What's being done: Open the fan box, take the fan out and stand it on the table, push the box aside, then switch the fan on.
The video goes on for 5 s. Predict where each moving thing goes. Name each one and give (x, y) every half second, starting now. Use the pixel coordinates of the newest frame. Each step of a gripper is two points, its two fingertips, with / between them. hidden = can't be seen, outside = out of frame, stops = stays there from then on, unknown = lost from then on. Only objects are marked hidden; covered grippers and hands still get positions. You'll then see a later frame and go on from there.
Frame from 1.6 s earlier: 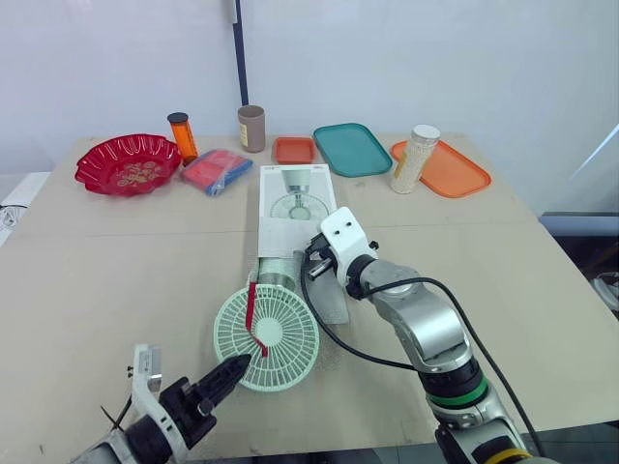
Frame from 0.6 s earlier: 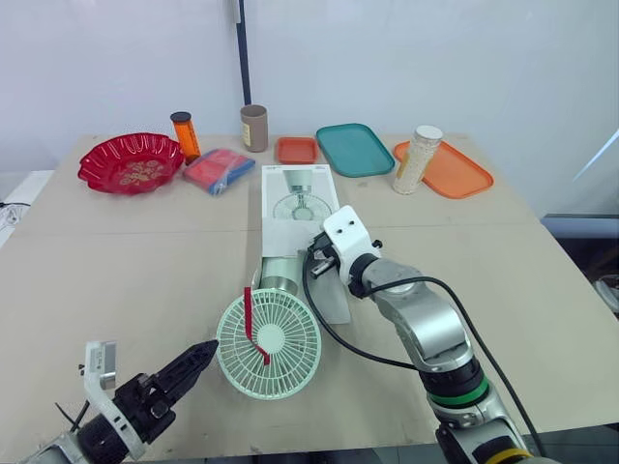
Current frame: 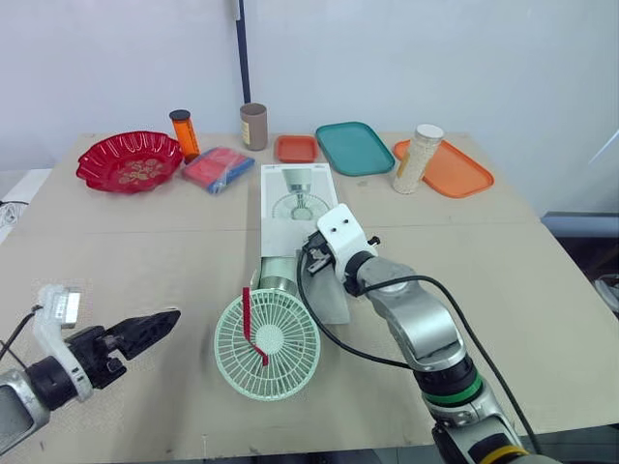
left gripper: (179, 310)/(180, 313) (178, 299)/(182, 322) (177, 288)/(183, 331) (185, 288)/(188, 336) (192, 291)/(191, 340) (197, 294)/(191, 345) (208, 295)/(197, 344) (222, 295)/(207, 341) (240, 297)/(223, 334) (257, 299)/(238, 328) (266, 303)/(248, 325)
right gripper: (309, 235)/(302, 244) (311, 236)/(302, 246) (313, 238)/(302, 249) (337, 227)/(320, 247) (357, 239)/(347, 278) (370, 266)/(376, 332) (368, 272)/(375, 342) (364, 272)/(368, 339) (362, 269)/(364, 335) (360, 267)/(359, 332) (358, 265)/(356, 329)

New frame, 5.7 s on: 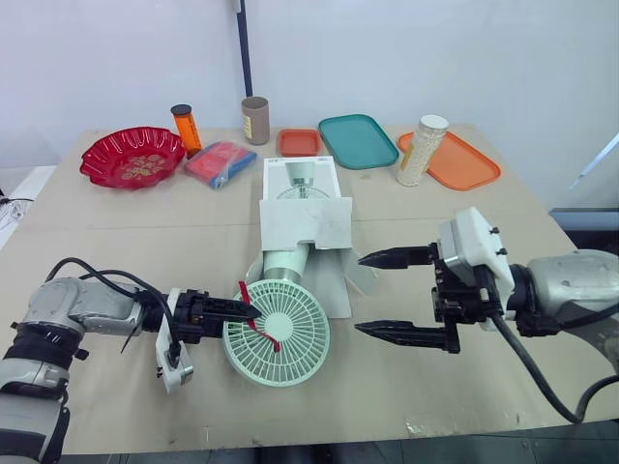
mint green desk fan: (278, 318) (275, 310) (298, 252) (281, 230) (229, 224) (173, 243) (118, 248) (107, 232) (122, 218) (128, 214) (129, 215)
left gripper: (261, 313)/(250, 330) (253, 297)/(246, 324) (271, 230)/(263, 274) (235, 193)/(261, 235) (175, 195)/(211, 229) (114, 217)/(158, 248) (59, 230)/(104, 255) (55, 218)/(96, 239) (78, 203)/(114, 223) (84, 205)/(121, 221) (87, 212)/(125, 222)
right gripper: (357, 262)/(354, 326) (358, 260)/(354, 323) (356, 258)/(350, 320) (355, 257)/(349, 319) (352, 218)/(342, 273) (335, 211)/(323, 264) (320, 210)/(306, 263) (318, 200)/(301, 254) (318, 192)/(300, 245) (309, 181)/(288, 232) (308, 180)/(287, 231)

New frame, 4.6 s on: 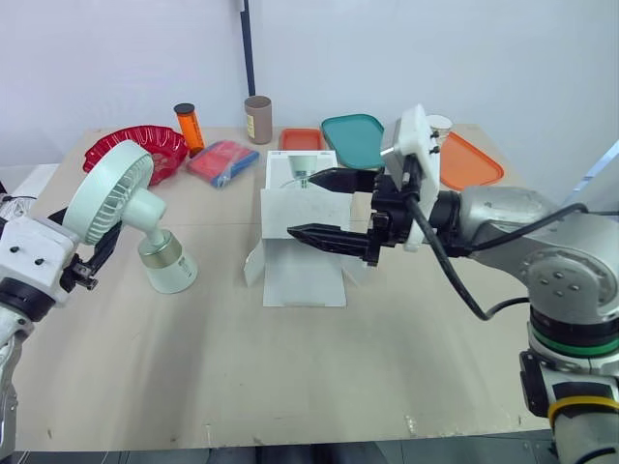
mint green desk fan: (129, 214) (129, 216) (130, 218) (131, 220) (125, 220) (120, 220) (119, 220) stops
left gripper: (85, 206)/(123, 220) (87, 213)/(125, 223) (89, 220)/(127, 226) (91, 227)/(130, 228) (104, 245)/(145, 247) (123, 263)/(162, 274) (151, 282)/(181, 310) (178, 302)/(200, 347) (212, 268)/(233, 312) (217, 244)/(247, 279) (232, 251)/(265, 286)
right gripper: (308, 179)/(286, 229) (308, 181)/(287, 231) (308, 183)/(287, 233) (308, 185)/(287, 235) (307, 183)/(285, 234) (312, 193)/(289, 241) (325, 217)/(300, 261) (338, 242)/(310, 281) (360, 233)/(324, 258) (347, 235)/(323, 249) (332, 231)/(321, 240)

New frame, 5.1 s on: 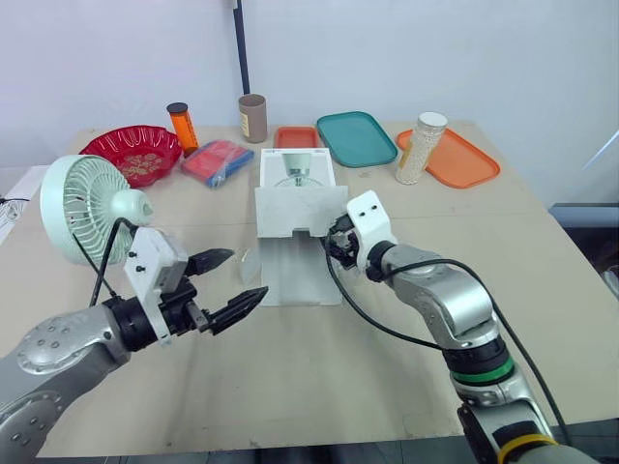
white cardboard fan box: (302, 224) (286, 236) (328, 238) (403, 277) (469, 292) (520, 285) (533, 282) stops
left gripper: (235, 252)/(269, 287) (245, 244)/(280, 279) (250, 244)/(283, 277) (273, 250)/(302, 285) (289, 239)/(315, 275) (291, 242)/(317, 279) (289, 244)/(312, 284) (290, 246)/(313, 286) (282, 258)/(306, 299) (244, 289)/(272, 326) (177, 317)/(217, 344)
right gripper: (329, 230)/(320, 238) (332, 226)/(327, 233) (378, 231)/(373, 239) (471, 282)/(466, 290) (537, 313)/(532, 320) (591, 306)/(587, 314) (604, 296)/(587, 311) (612, 294)/(574, 327) (554, 291)/(518, 339) (418, 252)/(394, 306) (348, 215)/(328, 266)

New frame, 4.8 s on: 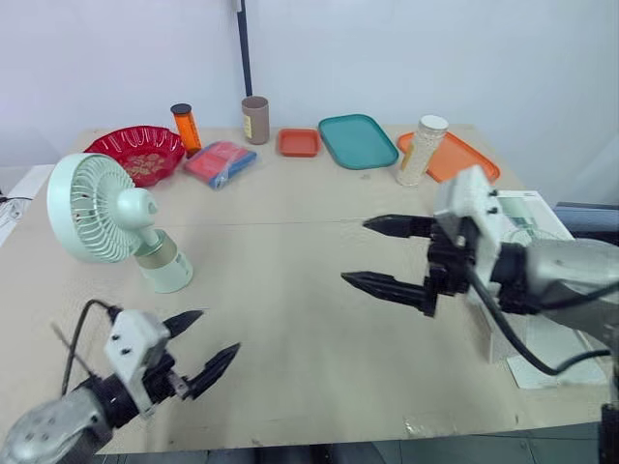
mint green desk fan: (117, 220) (117, 220) (117, 220) (117, 220) (117, 220) (119, 219) (146, 210) (203, 198) (231, 206) (238, 209) (241, 210)
left gripper: (204, 311)/(241, 343) (136, 326)/(182, 344) (110, 278)/(160, 292) (84, 231)/(138, 240) (82, 224)/(129, 229) (85, 226)/(124, 228) (111, 218)/(146, 220) (169, 206)/(203, 207) (199, 209)/(231, 214) (206, 212)/(237, 217) (210, 212)/(241, 217)
right gripper: (362, 224)/(340, 275) (327, 200)/(309, 254) (320, 205)/(304, 259) (314, 210)/(299, 265) (313, 211)/(298, 265) (313, 212)/(298, 265) (313, 209)/(294, 260) (308, 204)/(283, 247) (288, 208)/(262, 240) (273, 209)/(251, 233) (272, 214)/(250, 235)

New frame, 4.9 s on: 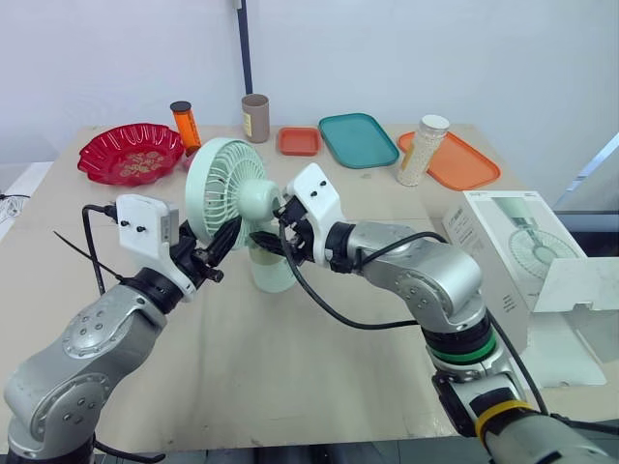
mint green desk fan: (241, 210) (242, 211) (243, 213) (242, 217) (241, 220) (243, 223) (250, 238) (251, 261) (254, 280) stops
left gripper: (210, 212)/(241, 217) (211, 214)/(242, 219) (208, 219)/(240, 225) (186, 236)/(226, 248) (164, 257)/(205, 273) (153, 286)/(174, 298) (200, 292)/(205, 297) (223, 308)/(226, 312) (234, 312)/(235, 317) (247, 312)/(248, 317) (250, 311)/(251, 316)
right gripper: (272, 213)/(249, 235) (271, 217)/(254, 233) (270, 221)/(258, 233) (268, 225)/(257, 237) (267, 228)/(255, 240) (268, 232)/(257, 243) (273, 247)/(267, 259) (270, 268)/(267, 282) (272, 282)/(269, 297) stops

